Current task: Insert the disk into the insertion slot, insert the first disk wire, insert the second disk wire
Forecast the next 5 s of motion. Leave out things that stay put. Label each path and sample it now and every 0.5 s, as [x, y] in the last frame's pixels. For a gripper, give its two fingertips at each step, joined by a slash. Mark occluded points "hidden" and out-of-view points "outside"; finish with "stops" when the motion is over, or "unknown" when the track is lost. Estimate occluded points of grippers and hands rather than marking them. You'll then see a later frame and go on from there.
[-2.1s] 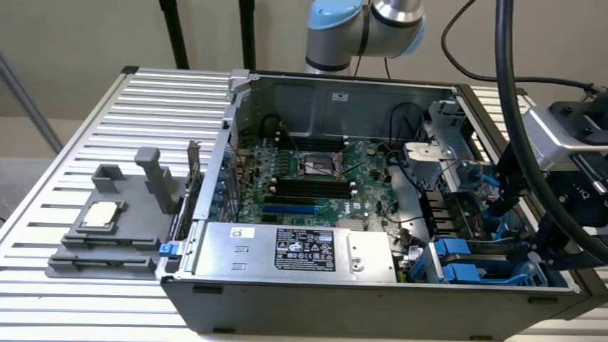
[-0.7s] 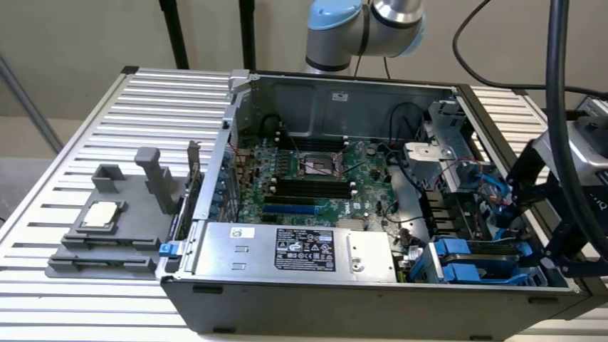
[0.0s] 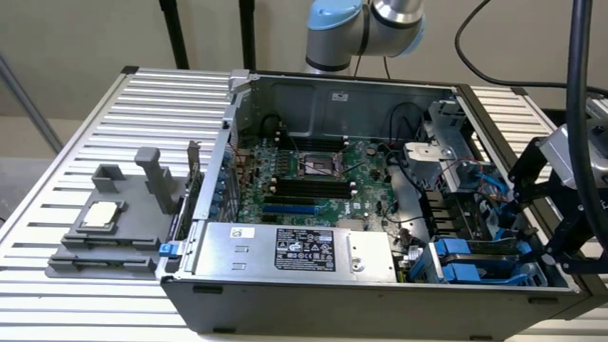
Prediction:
multicolored disk power cable: [489, 198] [489, 198] [490, 198] [492, 200] [495, 202] [497, 204] [499, 206] [501, 206] [500, 205] stops
gripper: [506, 215]/[528, 256] [506, 214]/[528, 255] [507, 218]/[526, 252] [508, 218]/[526, 250] [508, 221]/[522, 247] [506, 223]/[520, 246] [508, 228]/[516, 240] [511, 232]/[514, 237] [509, 232]/[513, 238] [498, 232]/[501, 237] [494, 231]/[498, 238]

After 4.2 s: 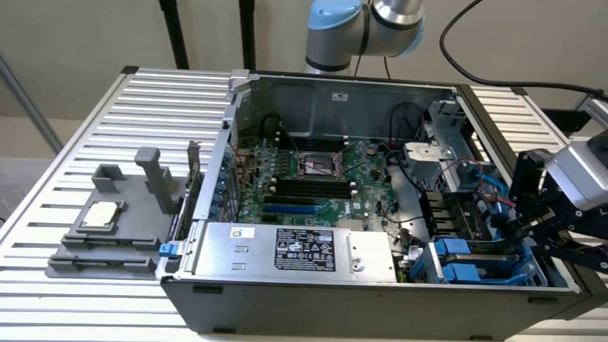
gripper: [505, 232]/[509, 238] [496, 232]/[499, 237] [493, 228]/[500, 240] [498, 228]/[506, 240] [505, 229]/[513, 243] [508, 228]/[520, 248] [509, 229]/[521, 248] [507, 229]/[520, 249] [510, 236]/[514, 242] [510, 236]/[514, 242] [505, 233]/[508, 239]

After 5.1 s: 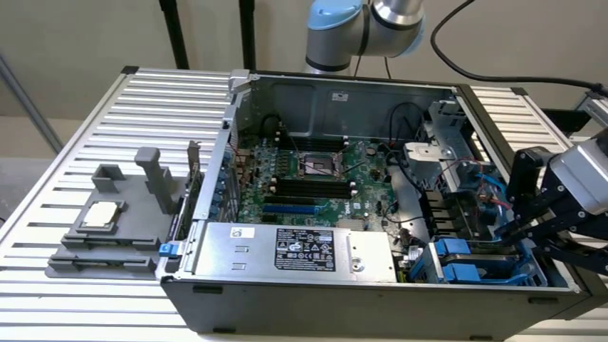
gripper: [502, 233]/[505, 239] [494, 234]/[498, 239] [494, 235]/[497, 240] [494, 235]/[497, 241] [494, 237]/[497, 243] [494, 240]/[496, 245] [492, 239]/[495, 244] [489, 229]/[492, 235] [490, 229]/[492, 234] [491, 229]/[493, 234] [494, 233]/[495, 238]

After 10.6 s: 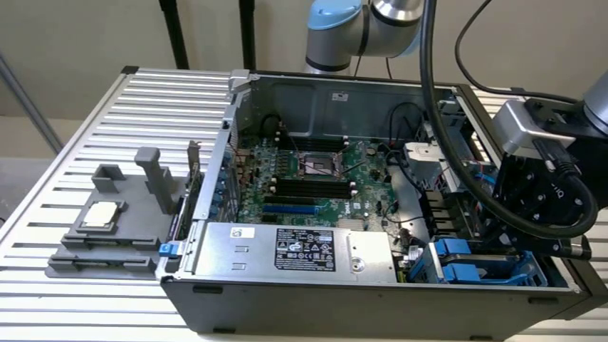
gripper: [489, 238]/[491, 243] [492, 238]/[494, 243] [492, 238]/[494, 243] [492, 239]/[494, 244] [492, 240]/[493, 245] [492, 238]/[495, 245] [500, 227]/[504, 239] [507, 219]/[512, 231] [492, 220]/[497, 232] [473, 217]/[476, 230] [463, 211]/[466, 223]

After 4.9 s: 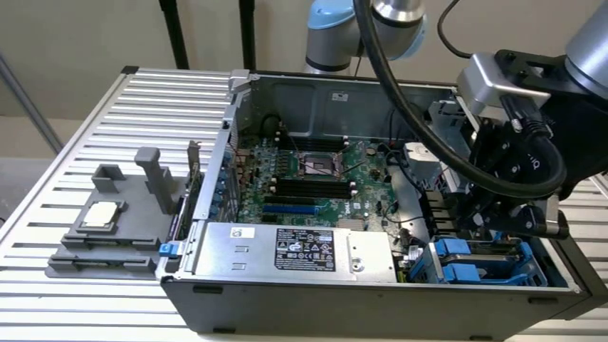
gripper: [463, 211]/[466, 223] [462, 211]/[466, 223] [462, 211]/[466, 223] [462, 211]/[466, 223] [464, 205]/[469, 224] [466, 195]/[474, 222] [470, 187]/[480, 219] [479, 185]/[490, 216] [487, 186]/[498, 216] [489, 187]/[502, 217] [491, 188]/[504, 217]

